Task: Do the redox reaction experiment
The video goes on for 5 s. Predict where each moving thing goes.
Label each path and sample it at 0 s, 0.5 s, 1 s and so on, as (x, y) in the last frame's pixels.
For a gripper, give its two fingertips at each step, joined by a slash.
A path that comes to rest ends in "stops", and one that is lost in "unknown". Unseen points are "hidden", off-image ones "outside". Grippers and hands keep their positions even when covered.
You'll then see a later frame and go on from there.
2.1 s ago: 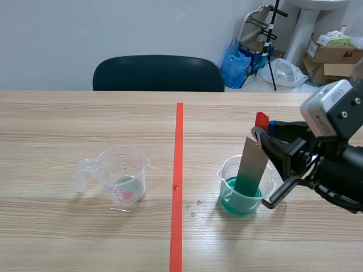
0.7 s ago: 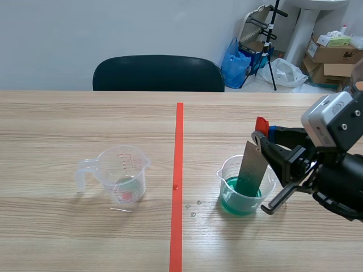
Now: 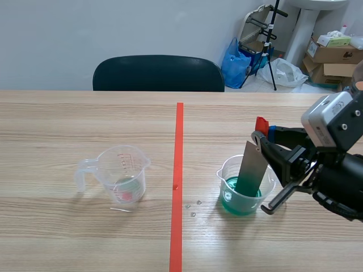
metal strip with red clip: (251, 165) (251, 165) (251, 165) (251, 165) (251, 165) (251, 165) (251, 165) (251, 165) (252, 162) (258, 154) (263, 140)
robot's right gripper: (259, 132)/(260, 131) (259, 132)/(260, 131) (259, 132)/(260, 131) (259, 132)/(260, 131) (259, 132)/(260, 131) (259, 132)/(260, 131) (259, 132)/(260, 131) (259, 132)/(260, 131) (262, 127)/(263, 126) (270, 117)/(271, 116) (275, 103)/(276, 102)

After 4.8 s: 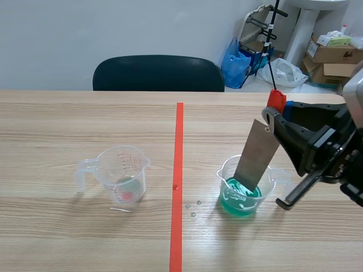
metal strip with red clip: (260, 146) (267, 131) (271, 112) stops
robot's right gripper: (272, 108)/(273, 107) (281, 86)/(282, 85) (285, 61)/(286, 61) (283, 58)/(284, 57) stops

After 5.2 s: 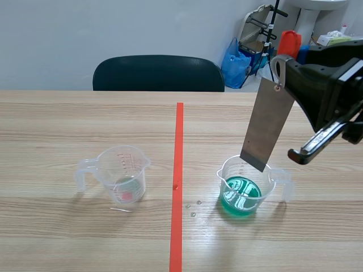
robot's left gripper: outside outside (88, 139)/(88, 139) (194, 138)/(194, 138) (219, 145)/(219, 145) (226, 144)/(226, 144) (220, 146)/(220, 146) (95, 128)/(95, 128) outside outside outside

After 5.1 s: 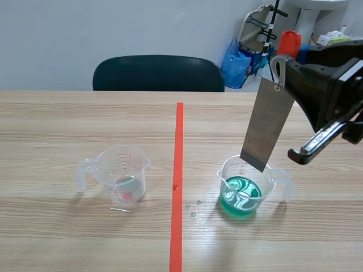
metal strip with red clip: (271, 110) (271, 110) (271, 110) (271, 110) (271, 110) (271, 110) (271, 110) (271, 110) (271, 110) (265, 123) (256, 148)
robot's right gripper: (283, 58)/(284, 57) (283, 58)/(284, 57) (283, 58)/(284, 57) (283, 58)/(284, 57) (283, 58)/(284, 57) (283, 58)/(284, 57) (283, 58)/(284, 57) (283, 58)/(284, 57) (283, 58)/(284, 57) (274, 82)/(275, 81) (265, 108)/(266, 107)

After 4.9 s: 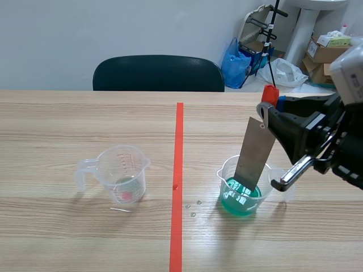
metal strip with red clip: (257, 144) (252, 164) stops
robot's right gripper: (266, 104)/(267, 103) (261, 131)/(262, 130) (262, 134)/(263, 134) stops

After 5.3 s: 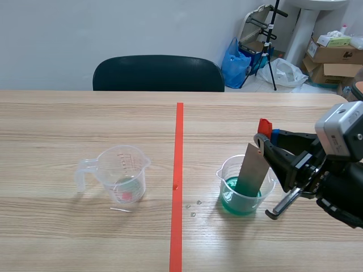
metal strip with red clip: (252, 166) (252, 166) (252, 166) (252, 166) (252, 166) (252, 166) (252, 166) (252, 166) (255, 157) (264, 131) (276, 107)
robot's right gripper: (262, 135)/(263, 134) (262, 135)/(263, 134) (262, 135)/(263, 134) (262, 135)/(263, 134) (262, 135)/(263, 134) (262, 135)/(263, 134) (262, 135)/(263, 134) (262, 135)/(263, 134) (262, 129)/(263, 128) (277, 91)/(278, 90) (291, 51)/(293, 50)

